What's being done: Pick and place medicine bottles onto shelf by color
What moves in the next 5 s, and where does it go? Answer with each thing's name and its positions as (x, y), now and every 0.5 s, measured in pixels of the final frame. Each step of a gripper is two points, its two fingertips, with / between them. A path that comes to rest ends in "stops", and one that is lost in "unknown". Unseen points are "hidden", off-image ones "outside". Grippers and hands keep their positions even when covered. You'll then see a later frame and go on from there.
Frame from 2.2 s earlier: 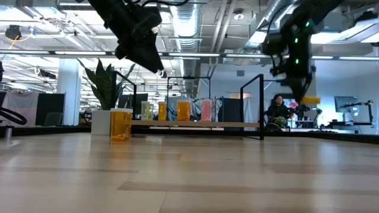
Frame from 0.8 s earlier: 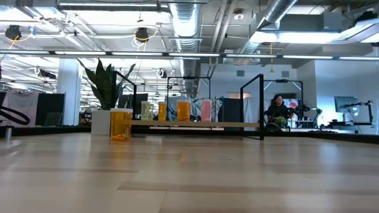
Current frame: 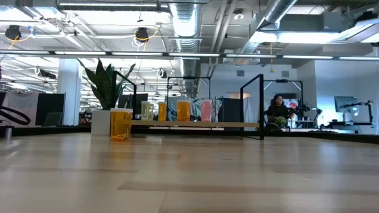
slim orange pill bottle: hidden hidden hidden (194, 1) (198, 45) (219, 71) (244, 78) (243, 97) (245, 111) (248, 118) (249, 121)
robot's left gripper: outside outside outside outside (195, 58)/(200, 59) (225, 70)/(229, 69) (251, 73)/(254, 71) (251, 95)/(255, 93) (249, 117)/(253, 116) (256, 114)/(259, 113) (258, 118)/(261, 117)
robot's right gripper: outside outside outside outside outside/(276, 6) (277, 17)/(277, 25) (269, 32)/(272, 40) (264, 59)/(265, 61) (262, 84)/(257, 80) (273, 92)/(253, 84) (264, 104)/(242, 95)

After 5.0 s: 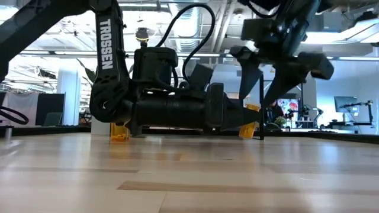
slim orange pill bottle: (249, 121) (249, 121) (249, 120) (250, 120) (251, 120) (250, 126) (251, 121) (249, 121) (277, 126) (269, 112) (259, 107)
robot's left gripper: (258, 118)/(261, 117) (258, 119)/(261, 118) (258, 118)/(261, 116) (259, 118)/(262, 116) (261, 117)/(263, 115) (261, 122)/(263, 121) (262, 118)/(264, 116) (259, 114)/(265, 109) (256, 116)/(264, 109) (247, 94)/(256, 89) (172, 88)/(182, 92)
robot's right gripper: (264, 104)/(242, 95) (270, 107)/(245, 97) (266, 105)/(244, 98) (259, 103)/(241, 99) (263, 103)/(242, 98) (265, 124)/(244, 118) (261, 116)/(246, 111) (259, 115)/(245, 111) (288, 120)/(273, 118) (288, 95)/(278, 95) (263, 104)/(262, 105)

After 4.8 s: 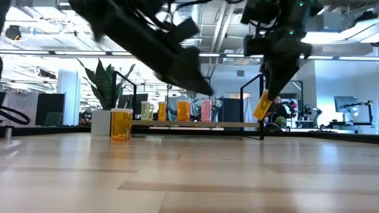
slim orange pill bottle: (264, 104) (252, 112) (251, 119) (249, 126) stops
robot's left gripper: (207, 92)/(216, 95) (155, 85)/(166, 88) (147, 90)/(157, 93) (147, 90)/(157, 93) (147, 90)/(157, 93) (147, 91)/(157, 93) (149, 89)/(161, 91) (151, 92)/(163, 92) (146, 96)/(155, 93) (135, 90)/(140, 85) (128, 87)/(133, 79)
robot's right gripper: (270, 98)/(267, 99) (258, 105)/(258, 106) (259, 119)/(258, 118) (255, 121)/(254, 120) (256, 115)/(253, 115) (270, 91)/(268, 92) (344, 73)/(341, 78) (376, 87)/(366, 91) outside outside outside

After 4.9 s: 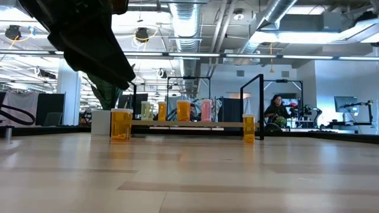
slim pale green pill bottle: hidden hidden hidden hidden hidden hidden hidden hidden hidden (266, 100) (223, 110)
robot's left gripper: (129, 88)/(133, 80) (129, 87)/(134, 78) (129, 87)/(134, 78) (129, 87)/(134, 78) (129, 87)/(134, 77) (128, 87)/(133, 78) (127, 88)/(132, 78) (127, 88)/(132, 78) (127, 88)/(132, 78) (126, 89)/(134, 77) (132, 83)/(145, 70)
robot's right gripper: outside outside outside outside outside outside outside outside outside (267, 100)/(262, 103) (223, 111)/(220, 112)

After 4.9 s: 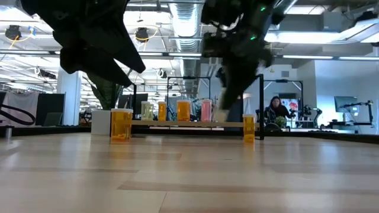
slim pale green pill bottle: (224, 106) (221, 127) (225, 128) stops
robot's left gripper: (130, 85)/(142, 72) (138, 78)/(152, 63) (140, 76)/(155, 59) (140, 76)/(155, 59) (143, 74)/(158, 62) (168, 80)/(180, 74) (200, 70)/(206, 66) (215, 76)/(223, 75) (216, 94)/(226, 94) (227, 95)/(238, 95) (226, 97)/(237, 97)
robot's right gripper: (227, 107)/(223, 108) (225, 128)/(222, 127) (229, 129)/(225, 129) (228, 120)/(222, 119) (246, 101)/(237, 103) (272, 81)/(262, 86) (307, 86)/(297, 92) (304, 78)/(296, 82) (299, 77)/(295, 81) (301, 86)/(296, 90) (301, 85)/(295, 91)

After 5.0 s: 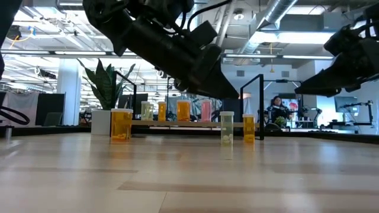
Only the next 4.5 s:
slim pale green pill bottle: (227, 128) (227, 128) (227, 128) (228, 128) (234, 114) (214, 91) (173, 94) (152, 96) (156, 97) (158, 106)
robot's left gripper: (226, 97)/(237, 97) (228, 109)/(240, 110) (227, 120)/(240, 123) (230, 121)/(236, 122) (234, 115)/(240, 114) (218, 85)/(223, 83) (166, 87)/(171, 85) (148, 93)/(154, 92) (160, 94)/(166, 93) (158, 101)/(165, 101)

